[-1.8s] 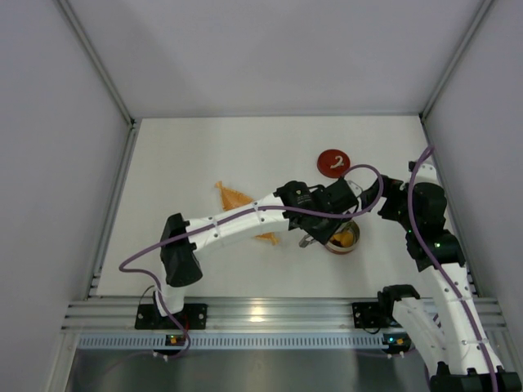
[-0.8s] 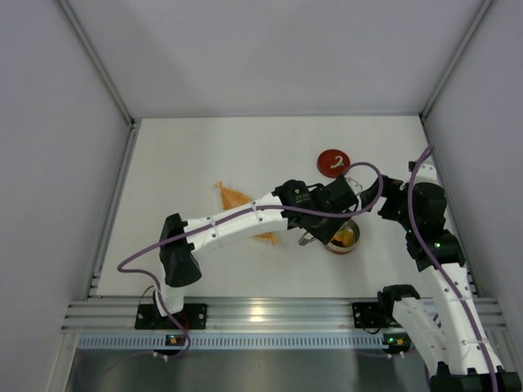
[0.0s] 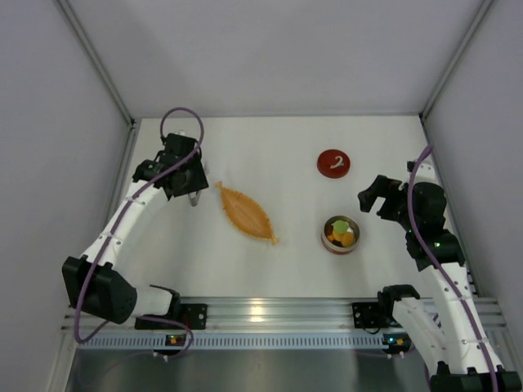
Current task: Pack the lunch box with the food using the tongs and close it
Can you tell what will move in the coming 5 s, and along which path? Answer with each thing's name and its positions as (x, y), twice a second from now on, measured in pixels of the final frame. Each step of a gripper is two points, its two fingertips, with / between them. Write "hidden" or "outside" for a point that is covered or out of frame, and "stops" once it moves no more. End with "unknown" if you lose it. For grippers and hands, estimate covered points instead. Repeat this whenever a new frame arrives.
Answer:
metal tongs: (195, 179) (193, 200) (192, 212) stops
round red lid: (333, 163) (333, 163) (333, 163) (333, 163) (333, 163) (333, 163) (333, 163) (333, 163) (334, 164) (338, 161) (350, 158)
robot's left gripper: (188, 189)/(204, 185) (178, 210)/(197, 200) (184, 224)/(204, 212) (178, 193)/(200, 185) (182, 211)/(205, 209) (187, 214)/(211, 214) stops
robot's right gripper: (360, 193)/(389, 199) (359, 194)/(387, 199) (358, 194)/(387, 199) (354, 186)/(382, 192) (336, 134)/(347, 138) (336, 148)/(344, 150) (335, 153)/(344, 157) (337, 159)/(346, 163) (338, 164)/(342, 166) (341, 164)/(342, 164) (355, 150)/(355, 150)

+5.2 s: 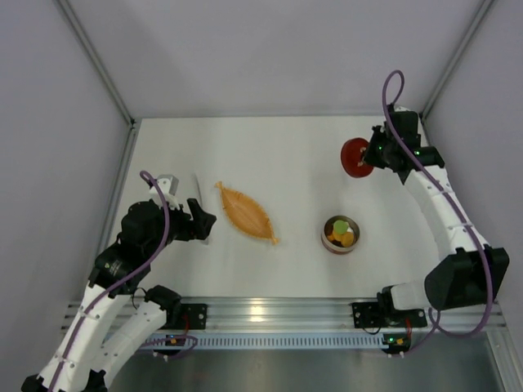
round red lid: (357, 158) (347, 199) (344, 223) (343, 231) (341, 230) (342, 232) (342, 231) (337, 225) (332, 219) (338, 222) (338, 222)
round steel and red lunch box: (340, 234) (340, 234) (340, 234) (340, 234) (340, 234) (342, 234) (341, 234) (337, 228) (332, 221) (338, 225) (338, 225)
robot's right gripper: (363, 157)/(364, 157) (354, 197)/(355, 197) (349, 219)/(350, 219) (346, 227)/(347, 227) (343, 225)/(344, 225) (344, 227)/(345, 226) (345, 228)/(346, 227) (338, 222)/(340, 222) (331, 216)/(337, 216) (338, 221)/(348, 221) (342, 207)/(357, 207)

